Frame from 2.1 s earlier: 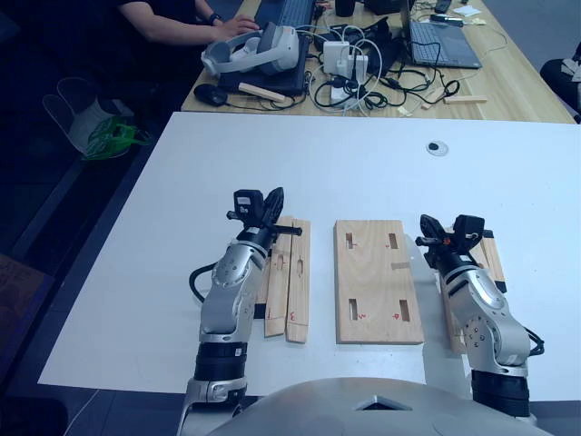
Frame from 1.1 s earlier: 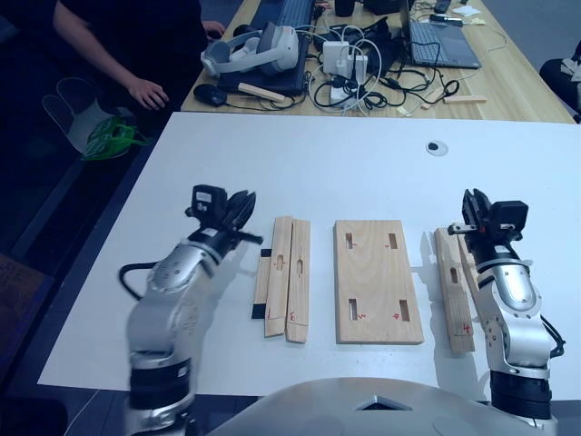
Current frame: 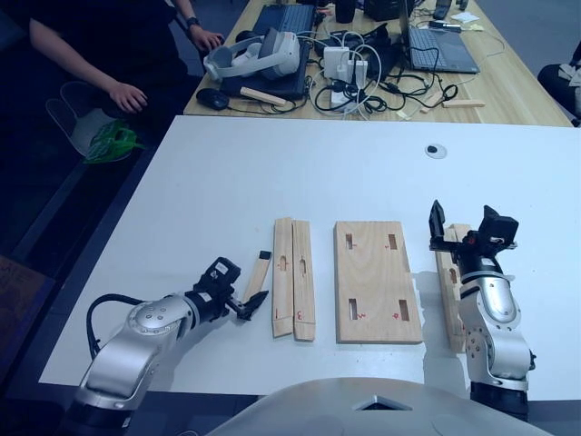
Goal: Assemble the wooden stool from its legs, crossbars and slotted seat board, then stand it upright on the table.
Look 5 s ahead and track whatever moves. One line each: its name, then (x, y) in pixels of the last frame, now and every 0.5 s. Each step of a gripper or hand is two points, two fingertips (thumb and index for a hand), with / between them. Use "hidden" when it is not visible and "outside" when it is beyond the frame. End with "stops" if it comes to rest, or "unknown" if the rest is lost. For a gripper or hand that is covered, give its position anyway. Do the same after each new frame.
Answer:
wooden crossbar with black ends: (255, 283) (241, 273) (235, 269) (270, 197) (304, 147) (317, 144) (343, 154) (382, 171) (420, 189) (478, 257) (472, 250)
left gripper: (228, 275)/(268, 292) (233, 258)/(257, 270) (235, 257)/(247, 269) (267, 185)/(282, 194) (303, 129)/(321, 140) (317, 126)/(335, 140) (291, 124)/(316, 135) (244, 117)/(282, 123) (197, 110)/(248, 112) (197, 133)/(242, 131) (207, 132)/(253, 134)
right gripper: (436, 200)/(486, 206) (455, 183)/(505, 194) (460, 152)/(510, 162) (385, 122)/(412, 126) (324, 98)/(340, 98) (318, 96)/(339, 93) (346, 113)/(367, 108) (388, 133)/(409, 128) (429, 153)/(451, 147) (482, 230)/(501, 226) (472, 225)/(489, 223)
hand on the left: (141, 94)/(147, 102) (141, 96)/(143, 107) (178, 90)/(180, 98) (158, 74)/(157, 82) (137, 62)/(135, 70) (125, 50)/(123, 59) (116, 48)/(116, 58) (119, 53)/(123, 63) (123, 57)/(130, 68) (123, 63)/(128, 74) (113, 51)/(116, 64)

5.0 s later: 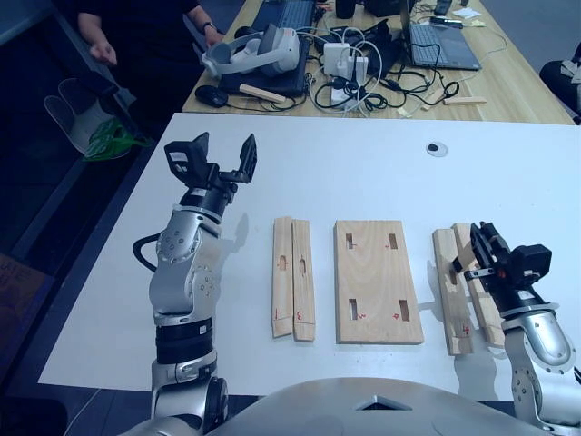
wooden crossbar with black ends: (472, 250) (488, 255) (488, 242) (490, 213) (482, 210) (484, 209) (486, 208) (506, 228) (510, 233) (510, 234) (462, 151)
wooden leg marked 2: (482, 284) (481, 284) (474, 273) (463, 243) (462, 245) (462, 243) (462, 242) (478, 239) (480, 240) (474, 234) (428, 176)
left gripper: (207, 132)/(253, 134) (210, 134)/(254, 136) (216, 132)/(261, 136) (229, 129)/(273, 135) (235, 140)/(279, 143) (238, 142)/(281, 144) (241, 144)/(283, 145) (241, 146)/(282, 146) (240, 146)/(281, 146) (237, 141)/(278, 141) (265, 118)/(303, 111)
right gripper: (472, 225)/(489, 223) (485, 231)/(501, 228) (484, 227)/(501, 227) (478, 214)/(495, 216) (475, 146)/(498, 147) (459, 167)/(483, 167) (444, 187)/(468, 186) (464, 208)/(487, 207) (467, 217)/(489, 215) (466, 215)/(486, 214) (414, 164)/(429, 157)
hand on the left: (113, 51)/(116, 64) (122, 56)/(128, 70) (114, 54)/(118, 66) (130, 67)/(135, 77) (101, 29)/(106, 41) (103, 33)/(108, 44) (104, 36)/(110, 47) (125, 59)/(131, 71) (128, 63)/(135, 74) (109, 51)/(114, 63) (114, 57)/(120, 68)

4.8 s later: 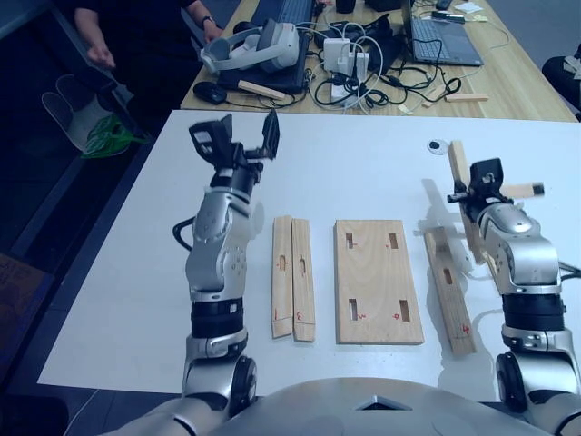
wooden crossbar with black ends: (507, 193) (394, 89) (384, 91) (374, 93) (372, 109) (357, 67) (351, 67) (348, 72) (346, 83) (319, 69) (310, 65)
wooden leg marked 2: (468, 202) (369, 138) (360, 140) (351, 141) (340, 145) (310, 96) (305, 95) (302, 97) (297, 103) (268, 92) (258, 88)
slotted wooden seat board: (376, 281) (376, 281) (376, 281) (376, 281) (376, 281) (376, 281) (355, 262) (339, 215) (328, 209) stops
left gripper: (230, 114)/(273, 110) (318, 124)/(349, 113) (305, 123)/(329, 110) (291, 121)/(309, 107) (287, 119)/(302, 105) (251, 60)/(273, 44) (248, 60)/(269, 43) (246, 62)/(266, 44) (244, 69)/(265, 50) (209, 60)/(230, 38) (198, 56)/(218, 34)
right gripper: (458, 184)/(477, 182) (348, 133)/(358, 121) (338, 138)/(345, 124) (328, 144)/(332, 128) (309, 173)/(314, 146) (368, 279)/(370, 287) (344, 263)/(345, 267) (330, 214)/(331, 218) (331, 200)/(333, 203) (349, 192)/(352, 191) (343, 181)/(348, 178)
hand on the left: (110, 55)/(115, 66) (120, 60)/(127, 71) (130, 63)/(137, 74) (140, 66)/(146, 76) (144, 72)/(150, 81) (126, 61)/(133, 73) (152, 66)/(146, 74) (155, 62)/(149, 70) (152, 57)/(147, 65) (144, 53)/(141, 63) (142, 52)/(140, 62)

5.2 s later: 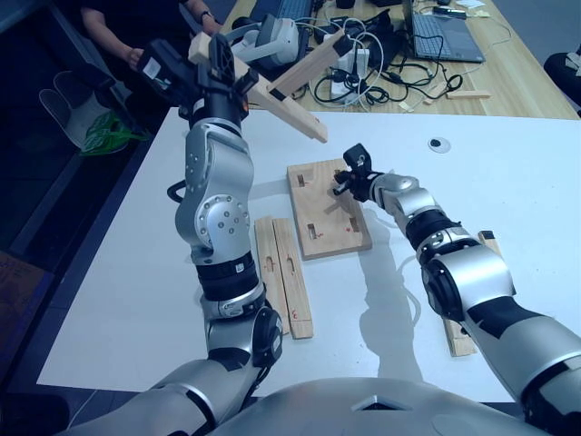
wooden crossbar with black ends: (311, 65) (306, 63) (329, 126) (340, 162) (340, 168) (344, 173) (333, 164) (339, 171) (350, 183) (355, 192) (350, 189)
wooden leg marked 2: (259, 89) (255, 87) (282, 137) (295, 165) (295, 164) (299, 160) (291, 164) (297, 165) (307, 166) (312, 173) (305, 173)
slotted wooden seat board: (327, 209) (343, 200) (351, 200) stops
left gripper: (200, 56)/(220, 35) (193, 55)/(214, 34) (234, 98)/(256, 82) (255, 123)/(277, 113) (260, 124)/(283, 114) (269, 123)/(295, 114) (252, 126)/(275, 116) (264, 128)/(288, 120) (284, 130)/(310, 124) (295, 107)/(325, 113) (200, 121)/(267, 133)
right gripper: (335, 176)/(340, 173) (365, 177)/(369, 174) (429, 154)/(435, 152) (467, 154)/(473, 155) (462, 165)/(468, 166) (456, 164)/(461, 165) (455, 163)/(460, 164) (454, 164)/(459, 165) (452, 165)/(458, 166) (454, 164)/(460, 165) (464, 176)/(469, 177)
hand on the left: (143, 53)/(141, 62) (143, 54)/(141, 64) (154, 59)/(148, 67) (155, 60)/(149, 68) (164, 53)/(162, 61) (181, 42)/(185, 52) (184, 40)/(190, 50) (183, 39)/(189, 50) stops
hand on the right: (208, 35)/(220, 33) (211, 40)/(222, 37) (211, 41)/(223, 38) (210, 41)/(222, 38) (204, 43)/(214, 44) (194, 46)/(201, 53) (192, 46)/(199, 54) stops

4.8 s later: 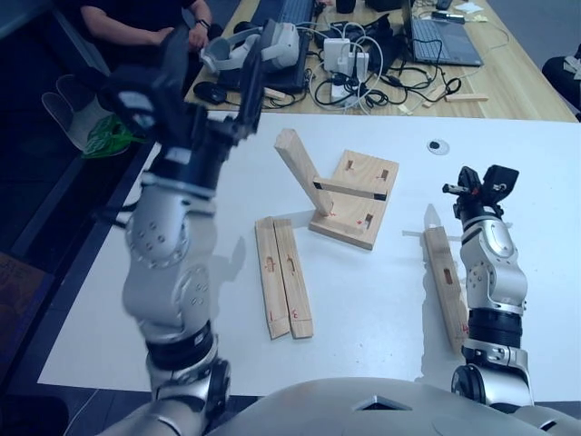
wooden leg marked 1: (271, 276) (271, 276) (270, 274) (269, 273) (261, 272) (250, 271) (242, 267) (222, 123) (221, 5) (316, 32) (355, 44)
left gripper: (182, 25)/(258, 41) (227, 265)/(281, 271) (229, 274)/(282, 286) (231, 283)/(283, 301) (227, 285)/(275, 302) (216, 282)/(259, 296) (224, 272)/(251, 279) (202, 148)/(231, 150) (193, 0)/(254, 0) (276, 34)/(316, 62) (310, 48)/(341, 87)
right gripper: (464, 167)/(469, 168) (464, 190)/(469, 191) (458, 189)/(463, 190) (452, 187)/(457, 188) (450, 185)/(455, 186) (450, 183)/(456, 184) (472, 161)/(478, 162) (530, 25)/(544, 27) outside outside outside

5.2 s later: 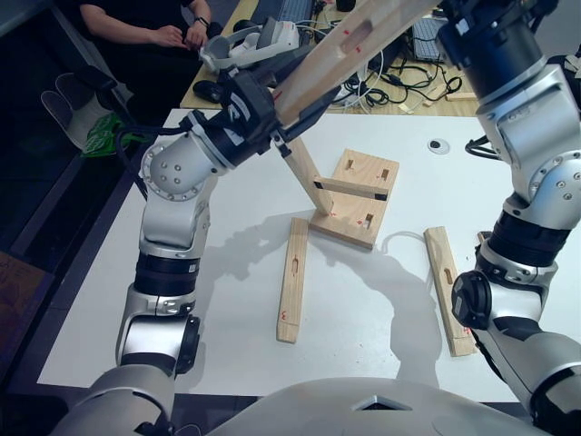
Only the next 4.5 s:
wooden crossbar with black ends: (350, 189) (350, 189) (350, 189) (354, 191) (374, 195) (396, 192) (404, 190) (403, 189) (401, 186) (396, 183)
wooden leg marked 1: (356, 44) (362, 24) (380, 19) (443, 121) (444, 184) (449, 177) (445, 172) (441, 172) (440, 166) (440, 162)
wooden leg marked 2: (305, 173) (305, 173) (305, 173) (309, 173) (329, 183) (353, 192) (365, 194) (367, 196) (366, 193) (358, 184)
slotted wooden seat board: (355, 201) (355, 201) (355, 201) (356, 200) (360, 200) (365, 201) (366, 202) (366, 202) (364, 198) (364, 193)
left gripper: (310, 47)/(340, 86) (297, 24)/(328, 69) (251, 28)/(300, 54) (261, 147)/(295, 171) (293, 178)/(324, 201) (294, 181)/(327, 199) (292, 174)/(327, 190) (295, 170)/(329, 186) (296, 166)/(330, 183) (298, 163)/(332, 179)
right gripper: outside outside outside (481, 71)/(504, 76) (472, 141)/(493, 147) (470, 133)/(492, 137) (452, 139)/(477, 140) (432, 158)/(462, 154) (450, 96)/(484, 93) (455, 67)/(487, 69)

